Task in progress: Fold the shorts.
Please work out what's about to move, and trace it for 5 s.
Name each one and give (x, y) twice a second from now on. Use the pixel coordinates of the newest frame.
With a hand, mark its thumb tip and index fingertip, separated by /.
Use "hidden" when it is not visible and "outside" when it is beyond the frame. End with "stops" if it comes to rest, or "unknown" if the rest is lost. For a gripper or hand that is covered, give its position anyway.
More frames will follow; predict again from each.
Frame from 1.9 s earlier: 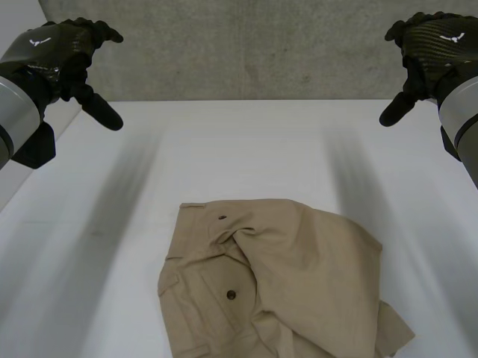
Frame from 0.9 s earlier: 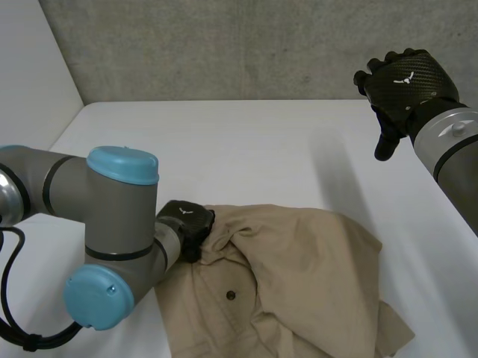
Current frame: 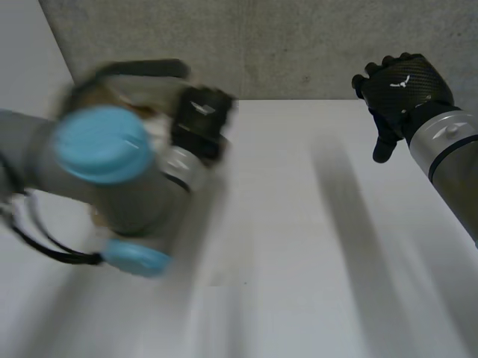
khaki shorts: (138, 145) (181, 173) (223, 200) (232, 205) (238, 202) (239, 199) (240, 200) (240, 199) (240, 199) (246, 190) (244, 180)
left robot hand: (223, 146)/(230, 107) (179, 167)/(190, 120) (134, 187)/(149, 132) (136, 195)/(149, 142) (150, 207)/(164, 157) (170, 194)/(180, 155) (178, 198)/(190, 162) (180, 189)/(190, 167) (178, 185)/(187, 163) (171, 167)/(181, 142) (165, 201)/(178, 171)
right robot hand: (379, 159)/(356, 84) (316, 210)/(297, 136) (252, 261)/(237, 189) (228, 284)/(216, 230) (292, 233)/(281, 200) (322, 227)/(310, 200) (326, 220)/(312, 190) (319, 214)/(308, 184) (309, 212)/(302, 182) (308, 179)/(297, 153) (315, 204)/(300, 177)

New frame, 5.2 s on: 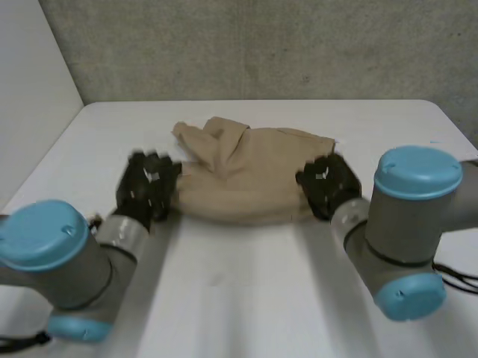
khaki shorts: (243, 175) (246, 213) (250, 220) (182, 80) (150, 151) (173, 144) (202, 166) (250, 215) (234, 139) (216, 66) (232, 139)
left robot hand: (163, 215)/(176, 183) (134, 287)/(151, 257) (170, 222)/(182, 198) (132, 71)/(142, 42) (163, 161)/(177, 126) (177, 131)/(194, 89) (167, 137)/(182, 92) (155, 204)/(170, 171) (131, 108)/(142, 87) (105, 34)/(118, 22) (133, 109)/(151, 76)
right robot hand: (317, 214)/(302, 186) (358, 255)/(335, 225) (351, 218)/(331, 189) (362, 66)/(353, 35) (300, 186)/(285, 134) (263, 206)/(258, 156) (300, 184)/(295, 159) (367, 192)/(344, 161) (351, 123)/(334, 94) (346, 66)/(334, 39) (351, 160)/(335, 136)

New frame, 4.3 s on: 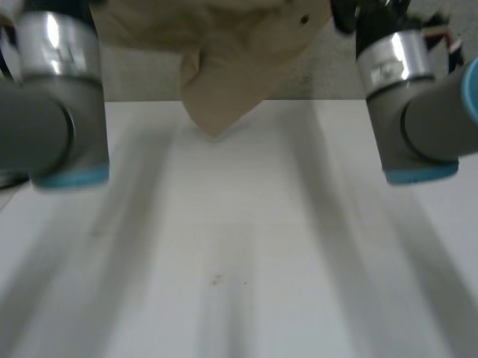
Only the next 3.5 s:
khaki shorts: (209, 37) (225, 110) (241, 182) (254, 240) stops
left robot hand: (93, 4)/(105, 0) (122, 79)/(138, 54) (150, 153)/(171, 108) (172, 213)/(195, 155) (168, 213)/(185, 173) (162, 224)/(176, 191) (155, 284)/(174, 223) (166, 350)/(187, 294)
right robot hand: (344, 28)/(333, 0) (349, 123)/(334, 97) (354, 217)/(336, 194) (358, 292)/(337, 271) (358, 290)/(335, 268) (357, 284)/(335, 261) (355, 267)/(335, 240) (355, 267)/(335, 241)

